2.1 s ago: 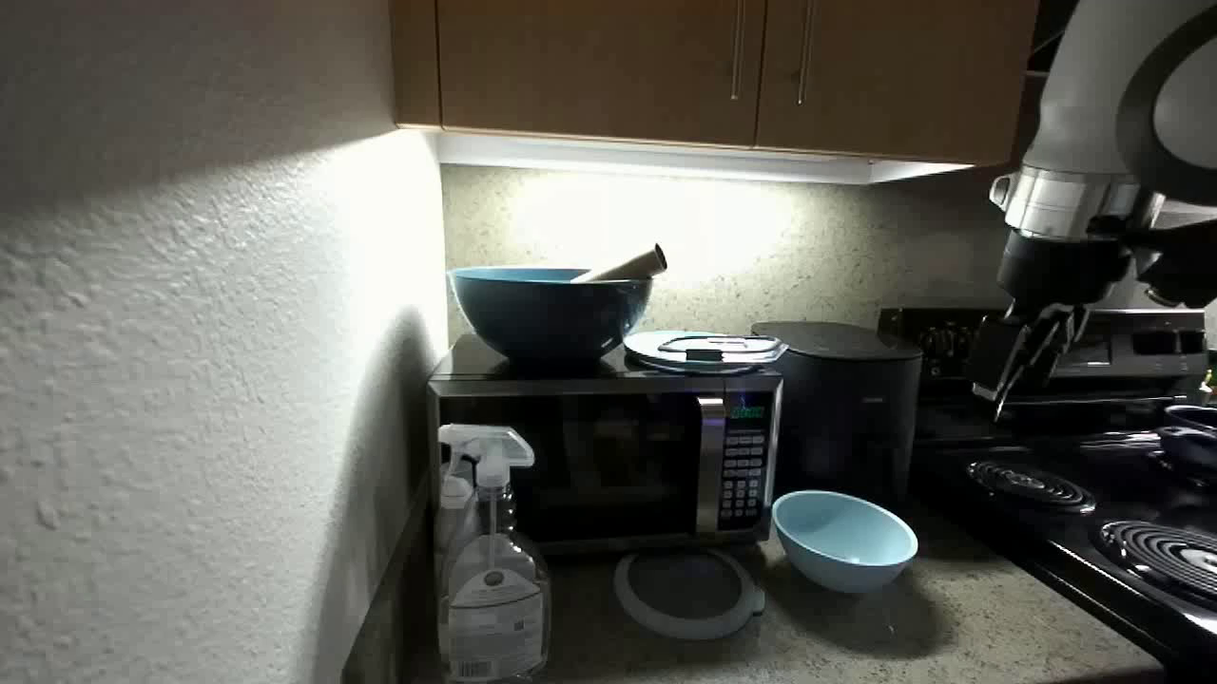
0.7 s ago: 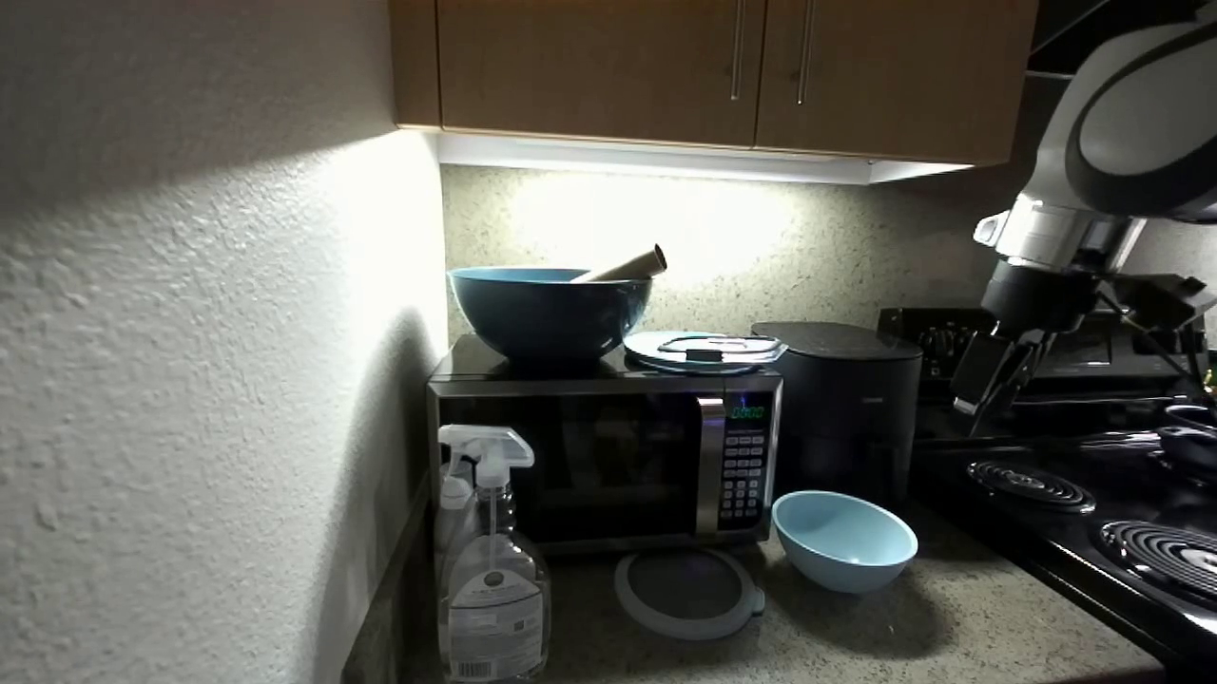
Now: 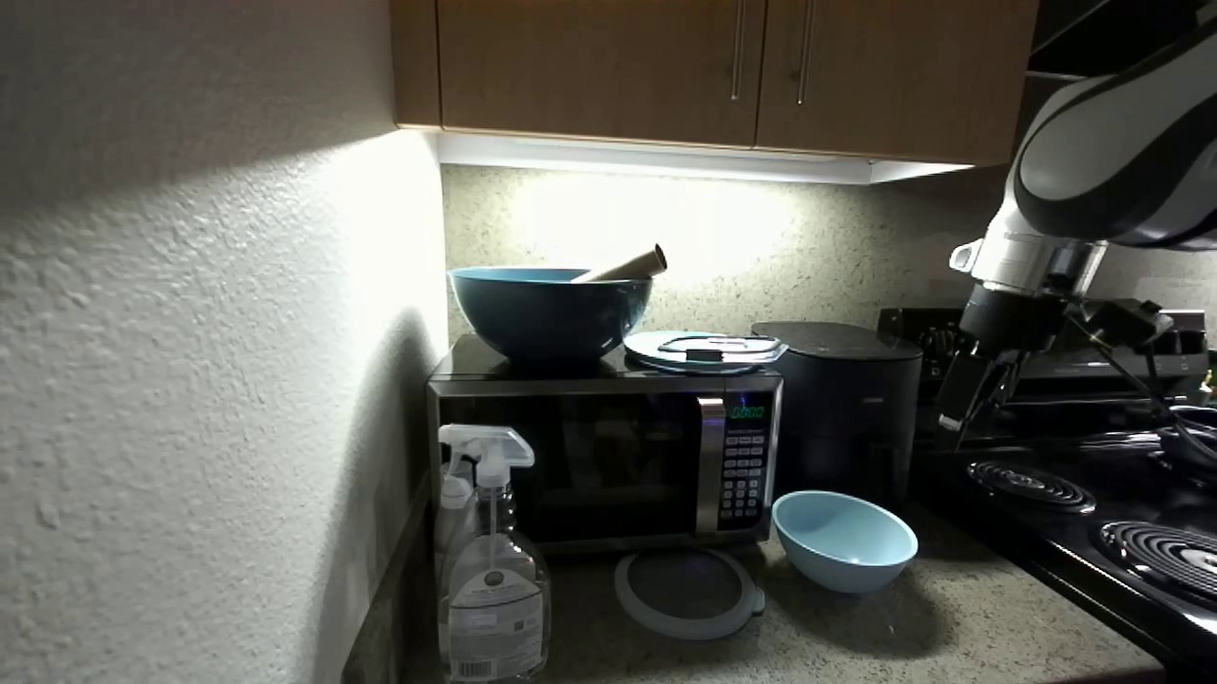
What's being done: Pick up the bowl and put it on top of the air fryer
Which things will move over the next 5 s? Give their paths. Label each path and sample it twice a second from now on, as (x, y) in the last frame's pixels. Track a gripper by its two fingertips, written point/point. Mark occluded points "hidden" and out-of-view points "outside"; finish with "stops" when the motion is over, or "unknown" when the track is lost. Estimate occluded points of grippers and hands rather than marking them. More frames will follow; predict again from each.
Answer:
light blue bowl: (844, 540) (844, 540) (844, 540) (844, 540) (844, 540) (844, 540) (844, 540) (846, 540) (855, 544) (864, 547) (874, 543)
gripper: (972, 432)/(942, 447) (978, 489)/(946, 490) (988, 530)/(952, 525) (987, 534)/(949, 529) (999, 542)/(949, 535) (982, 531)/(932, 526) (966, 536)/(914, 528) (947, 530)/(897, 524) (943, 543)/(894, 535) (937, 548)/(911, 543) (935, 544)/(930, 543)

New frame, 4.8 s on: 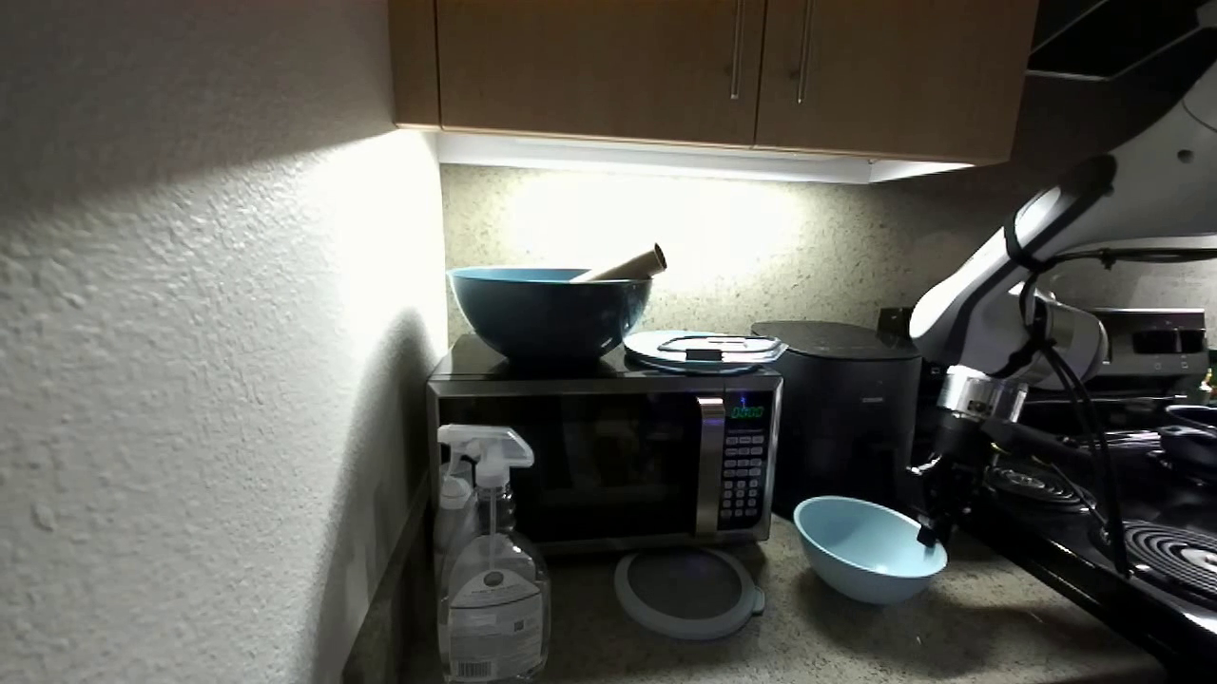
light blue bowl: (869, 549) (881, 534) (892, 512) (907, 438) (912, 413) (920, 378) (930, 333) (924, 304) (917, 301) (906, 262) (897, 240)
gripper: (934, 547)/(923, 544) (939, 532)/(935, 531) (951, 494)/(947, 493) (973, 424)/(969, 422) (983, 400)/(978, 399) (991, 363)/(986, 361) (1009, 315)/(1004, 314) (988, 289)/(984, 288) (984, 287)/(980, 287) (969, 266)/(965, 265) (979, 214)/(975, 212)

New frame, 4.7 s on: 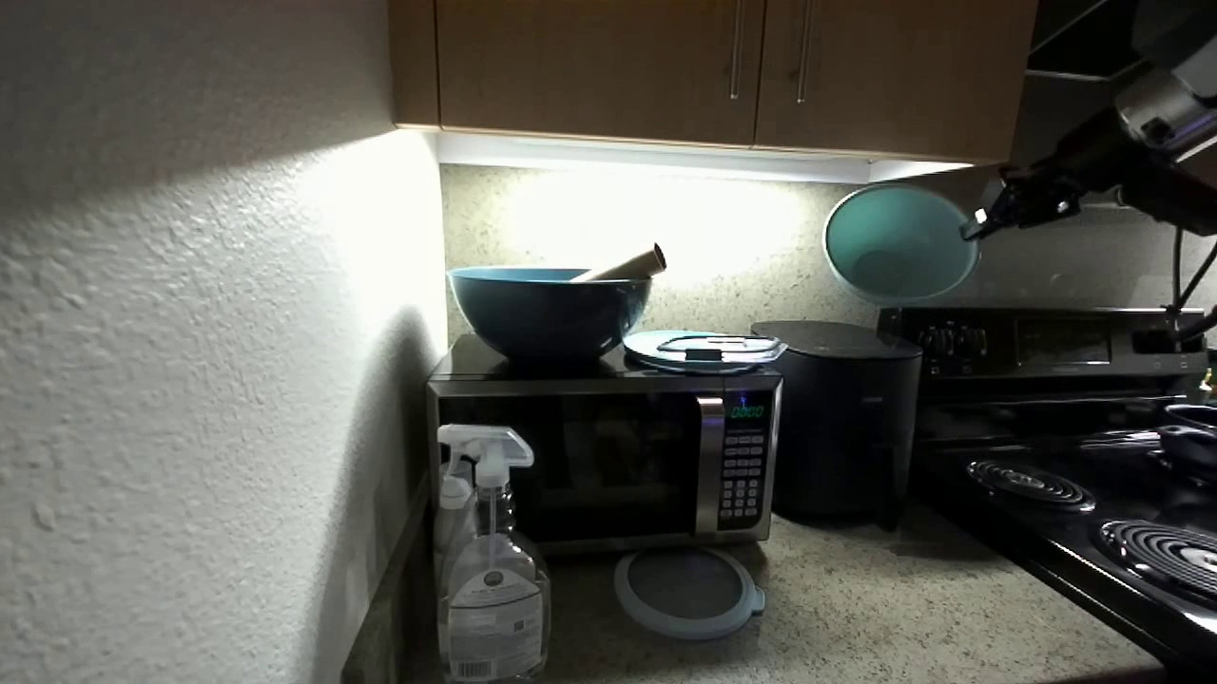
light blue bowl: (901, 243) (894, 238) (887, 235) (878, 247) (873, 260) (888, 281) (891, 287) (883, 315) (873, 310) (864, 296) (858, 290)
gripper: (968, 238)/(964, 236) (977, 221)/(974, 218) (948, 240)/(944, 237) (932, 258)/(929, 254) (932, 270)/(928, 266) (952, 287)/(949, 283) (956, 289)/(953, 285) (945, 319)/(941, 316) (934, 305)/(931, 302) (928, 299)/(925, 296) (915, 284)/(911, 281)

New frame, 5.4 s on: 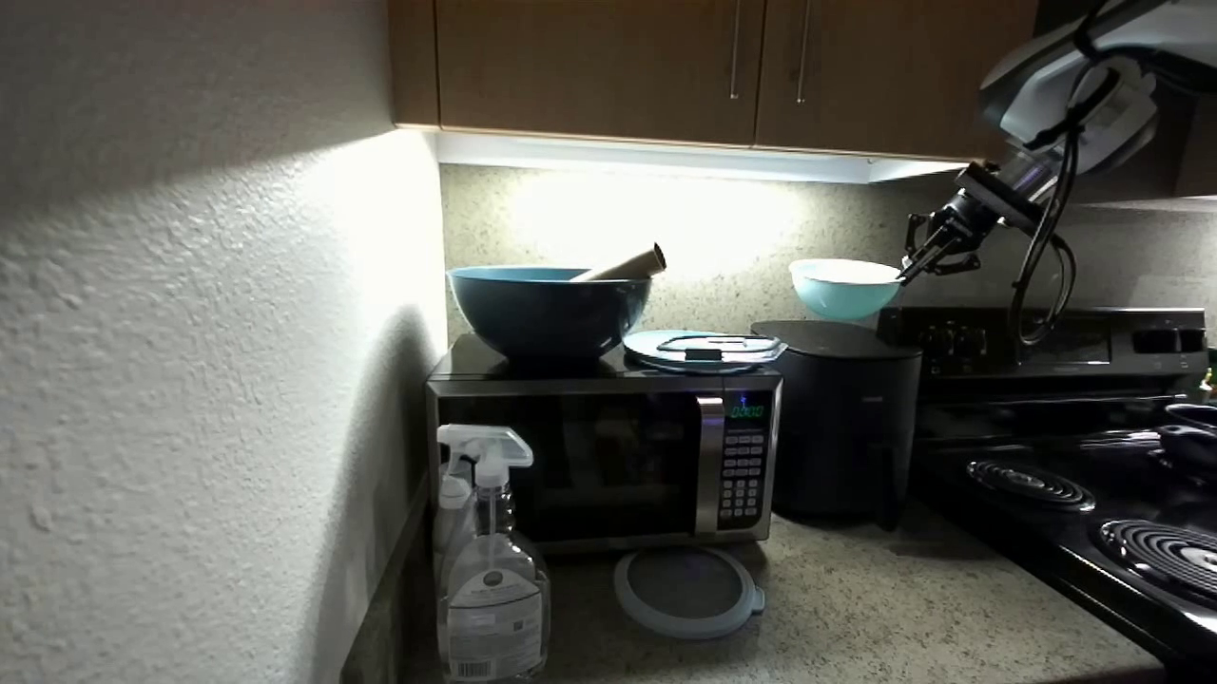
light blue bowl: (846, 289) (841, 296) (840, 296) (843, 307) stops
gripper: (902, 285)/(899, 282) (897, 291)/(893, 289) (896, 293)/(893, 290) (900, 296)/(889, 287) (912, 301)/(883, 278) (919, 302)/(884, 274) (969, 306)/(925, 273) (1013, 309)/(962, 276) (1017, 312)/(966, 278) (1060, 350)/(998, 317) (1111, 363)/(1042, 325)

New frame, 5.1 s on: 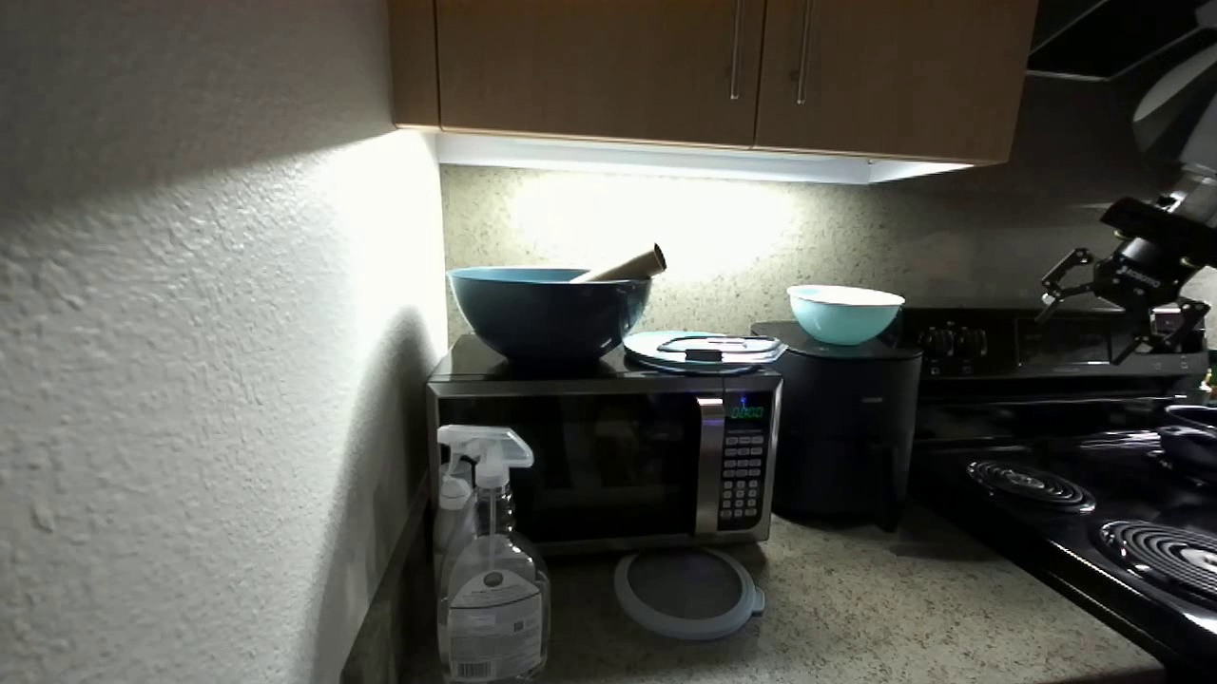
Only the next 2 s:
gripper: (1112, 363)/(1042, 325) (1137, 383)/(1064, 343) outside/(1129, 376) outside/(1199, 382) outside/(1199, 382)

